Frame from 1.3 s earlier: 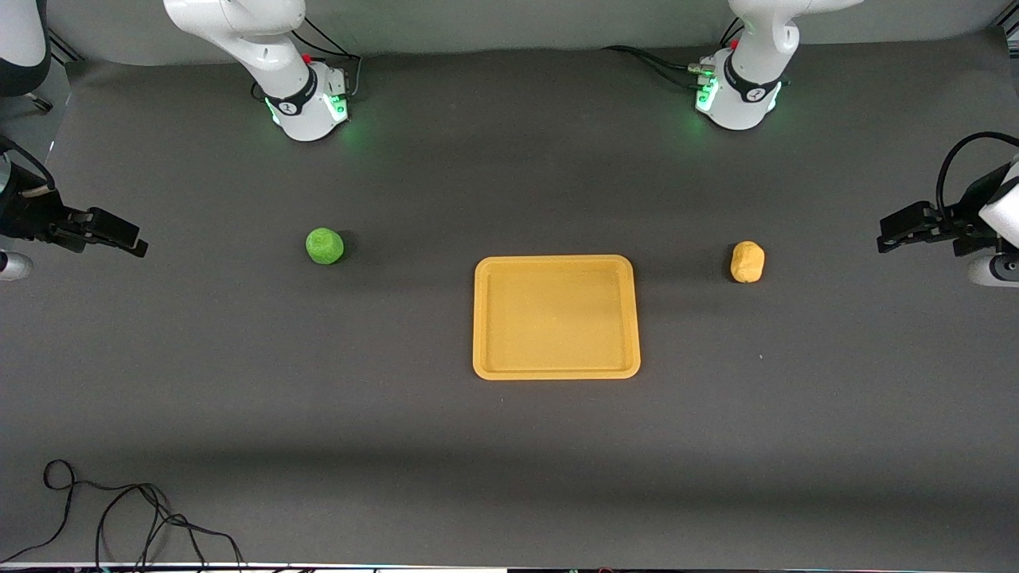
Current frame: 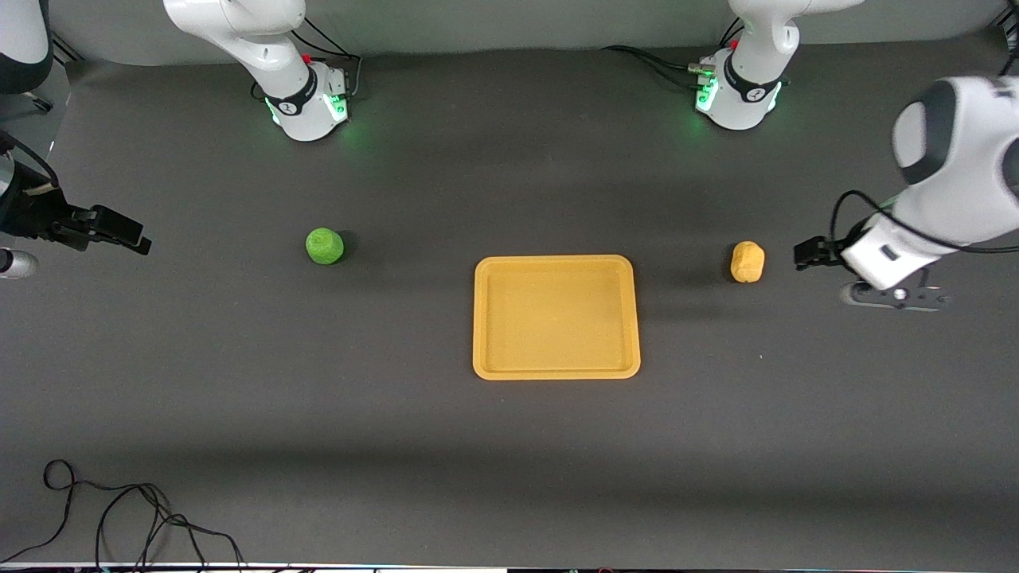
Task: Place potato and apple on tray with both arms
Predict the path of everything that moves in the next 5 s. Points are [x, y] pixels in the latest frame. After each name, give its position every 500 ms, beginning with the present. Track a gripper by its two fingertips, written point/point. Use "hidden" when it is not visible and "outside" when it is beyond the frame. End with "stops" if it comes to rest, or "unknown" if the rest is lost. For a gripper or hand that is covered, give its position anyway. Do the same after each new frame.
green apple: [325, 245] [325, 245] [325, 245] [325, 245] [325, 245] [325, 245] [325, 245] [306, 244] [256, 240] [260, 268] [418, 275]
yellow potato: [747, 261] [747, 261] [747, 261] [744, 263] [686, 285] hidden hidden hidden [610, 317] stops
robot's left gripper: [802, 265]/[857, 269] [746, 256]/[790, 260] [726, 257]/[766, 264] [732, 261]/[757, 265] [668, 287]/[697, 286] [606, 313]/[633, 311] [603, 315]/[630, 313] [597, 317]/[632, 315] [598, 320]/[640, 318] [680, 292]/[733, 290] [786, 260]/[847, 259]
robot's right gripper: [88, 245]/[145, 249] [132, 223]/[186, 223] [206, 170]/[257, 169] [225, 190]/[273, 188] [275, 234]/[317, 231] [300, 258]/[338, 256] [305, 253]/[340, 251] [301, 252]/[330, 251] [240, 242]/[275, 241] [225, 271]/[265, 269] [396, 289]/[437, 292]

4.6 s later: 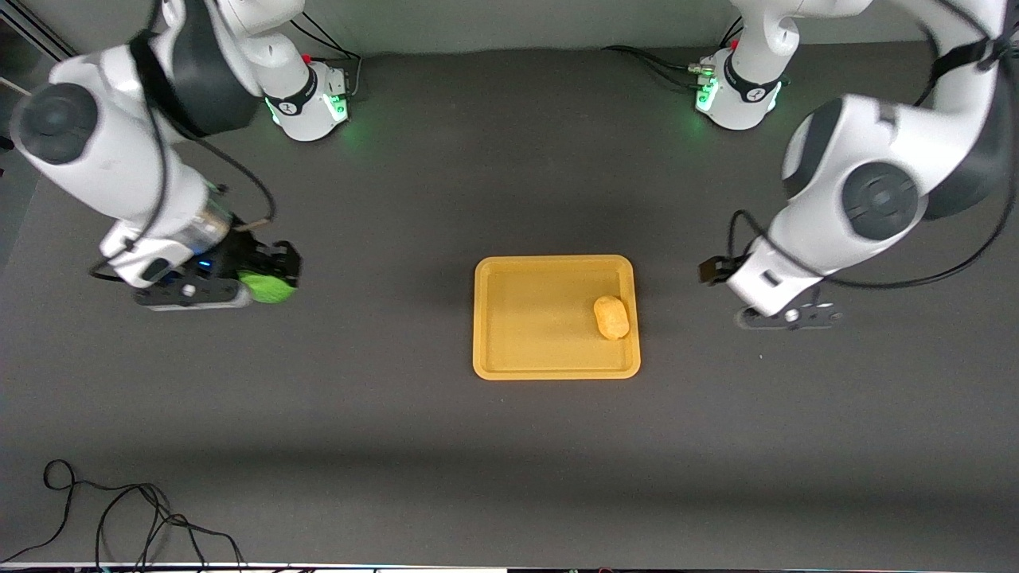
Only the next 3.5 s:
green apple: [269, 280] [480, 272] [536, 291] [550, 311] [548, 320] stops
robot's left gripper: [717, 280]/[773, 278] [811, 245]/[873, 245] [853, 238]/[921, 240] [865, 232]/[934, 238] [879, 233]/[947, 238] [875, 232]/[942, 238] stops
robot's right gripper: [256, 285]/[297, 283] [453, 282]/[492, 286] [533, 278]/[567, 284] [533, 320]/[563, 325] [523, 314]/[568, 322] [429, 279]/[487, 289] [239, 282]/[301, 286] [87, 258]/[148, 260]

